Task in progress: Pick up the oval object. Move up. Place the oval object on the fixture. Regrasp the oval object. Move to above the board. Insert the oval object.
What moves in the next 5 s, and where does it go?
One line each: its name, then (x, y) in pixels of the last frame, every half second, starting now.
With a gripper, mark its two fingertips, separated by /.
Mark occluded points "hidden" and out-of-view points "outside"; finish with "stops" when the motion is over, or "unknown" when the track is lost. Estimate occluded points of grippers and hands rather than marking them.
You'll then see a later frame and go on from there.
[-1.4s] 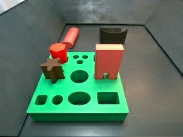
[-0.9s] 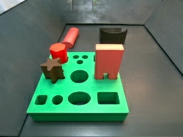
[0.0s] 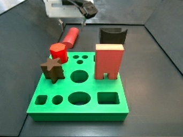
red oval peg: (71, 37) (71, 37) (70, 37) (70, 37) (69, 34) (68, 27) (67, 20) (67, 13) (68, 7) (70, 1) (76, 0)
gripper: (82, 31)/(65, 31) (81, 39)/(65, 39) (75, 40)/(68, 40) (74, 39)/(67, 39) (74, 37)/(67, 37) (73, 30)/(66, 30) (73, 24)/(66, 24) (72, 14)/(64, 14) (71, 2)/(62, 2) (77, 2)/(68, 2) (84, 1)/(75, 2)

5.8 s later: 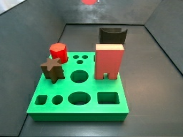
red oval peg: (90, 0) (97, 0) (104, 1) (111, 1) (115, 3) (115, 18) (114, 27) (113, 31) stops
gripper: (96, 2)/(87, 3) (104, 3)/(94, 4) (111, 3)/(102, 4) (118, 3)/(109, 4) (120, 9)/(112, 9) (119, 24)/(111, 23) (118, 32)/(111, 32) (123, 32)/(106, 32) (126, 21)/(108, 20) (126, 11)/(107, 10) (115, 11)/(96, 10)

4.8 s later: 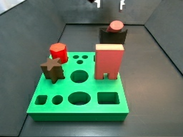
gripper: (119, 11)/(100, 10) (109, 11)/(90, 10) (99, 26)/(80, 23) (97, 32)/(81, 25) (95, 33)/(84, 24) (93, 34)/(87, 22) (91, 34)/(91, 20) (95, 34)/(95, 19) (103, 34)/(102, 19) (108, 34)/(108, 19) (113, 34)/(112, 19)

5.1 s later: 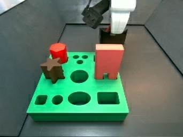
red oval peg: (113, 31) (113, 31) (113, 31) (113, 31) (113, 31) (113, 31) (113, 31) (113, 30) (114, 25) (118, 16) (123, 6)
gripper: (114, 35)/(113, 20) (117, 35)/(116, 20) (117, 35)/(116, 20) (117, 35)/(116, 20) (117, 35)/(116, 20) (117, 35)/(116, 20) (117, 35)/(116, 20) (117, 35)/(116, 20) (117, 35)/(116, 20) (121, 15)/(120, 9) (128, 2)/outside

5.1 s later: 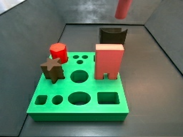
red oval peg: (124, 4) (121, 2) (118, 0) (103, 0) (87, 3) (86, 5) (87, 9) (87, 13) (83, 13) (76, 20) (72, 28)
gripper: outside outside outside outside outside outside outside outside outside outside (78, 7)/(64, 5)

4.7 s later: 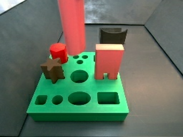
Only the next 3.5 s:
red oval peg: (73, 23) (72, 31) (79, 37) (78, 47) (75, 56) (75, 63) (75, 69) (80, 73)
gripper: outside (79, 14)/(67, 11) (87, 23)/(75, 18) (83, 37)/(76, 30) (77, 48)/(75, 40) (74, 55)/(76, 45) (75, 65)/(78, 55) (80, 69)/(82, 59)

